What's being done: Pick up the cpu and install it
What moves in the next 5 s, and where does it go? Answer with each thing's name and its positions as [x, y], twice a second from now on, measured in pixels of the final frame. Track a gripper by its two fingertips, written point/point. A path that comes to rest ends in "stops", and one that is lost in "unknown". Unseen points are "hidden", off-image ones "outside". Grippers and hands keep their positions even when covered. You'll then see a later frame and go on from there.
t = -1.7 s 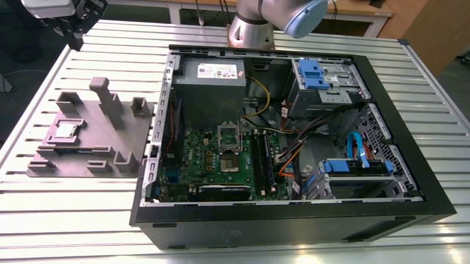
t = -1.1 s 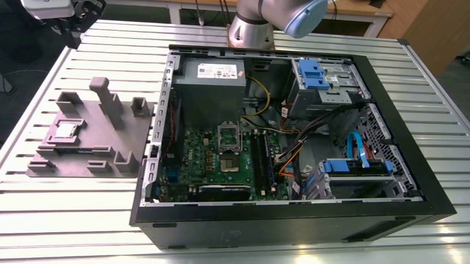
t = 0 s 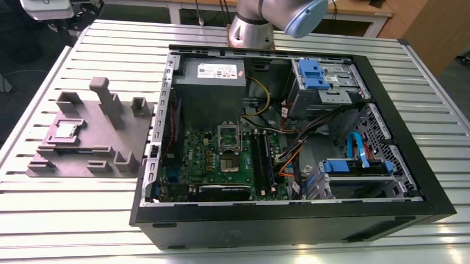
gripper: [71, 45]/[71, 45] [69, 44]/[69, 43] [67, 42]/[67, 42] [65, 41]/[65, 41] [63, 40]/[63, 39] [61, 38]/[61, 38] [59, 37]/[59, 37] [57, 35]/[57, 35] [55, 34]/[55, 34] [56, 35]/[55, 35] [60, 41]/[60, 41]

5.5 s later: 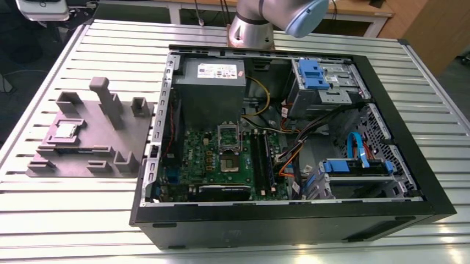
gripper: [60, 41]/[60, 41] [63, 44]/[63, 44] [68, 50]/[68, 50] [73, 52]/[73, 52] [73, 52]/[73, 52] [72, 52]/[72, 52] [68, 52]/[68, 52] [67, 52]/[67, 52] [63, 52]/[63, 52] [57, 52]/[57, 52] [52, 52]/[52, 52]

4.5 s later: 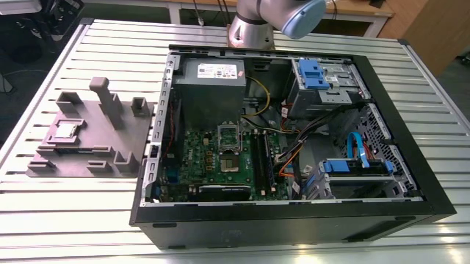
gripper: [57, 52]/[57, 52] [52, 52]/[52, 52] [51, 53]/[51, 52] [51, 52]/[50, 52] [48, 53]/[48, 53] [41, 53]/[40, 53] [33, 54]/[33, 54] [25, 55]/[25, 55] [22, 55]/[22, 55] stops

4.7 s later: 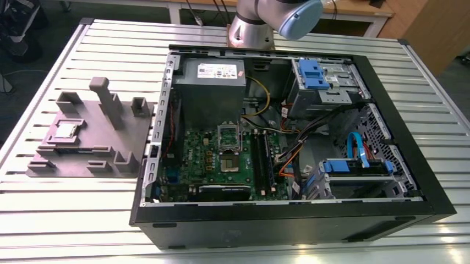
gripper: [21, 55]/[21, 55] [21, 55]/[21, 55] [24, 55]/[17, 54] [31, 56]/[9, 53] [35, 55]/[2, 51] [36, 55]/outside [35, 56]/outside [36, 58]/outside stops

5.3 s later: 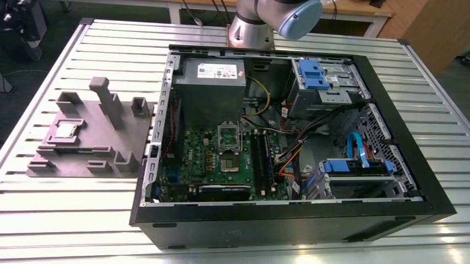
gripper: [37, 59]/outside [38, 61]/[0, 59] [40, 64]/[3, 62] [41, 67]/[5, 65] [41, 69]/[4, 67] [42, 70]/[5, 68] [43, 73]/[6, 71] [44, 76]/[8, 75] [44, 80]/[8, 79] [46, 83]/[11, 83] [49, 87]/[15, 86]

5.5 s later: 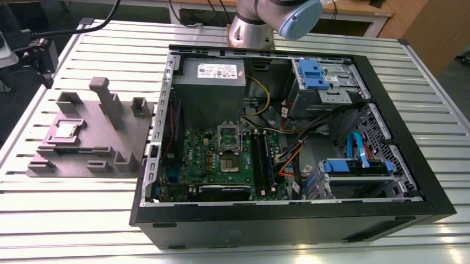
gripper: [50, 88]/[16, 88] [50, 88]/[16, 88] [50, 89]/[16, 88] [52, 90]/[18, 90] [53, 93]/[20, 92] [55, 94]/[22, 94] [56, 95]/[23, 95] [57, 97]/[25, 97] stops

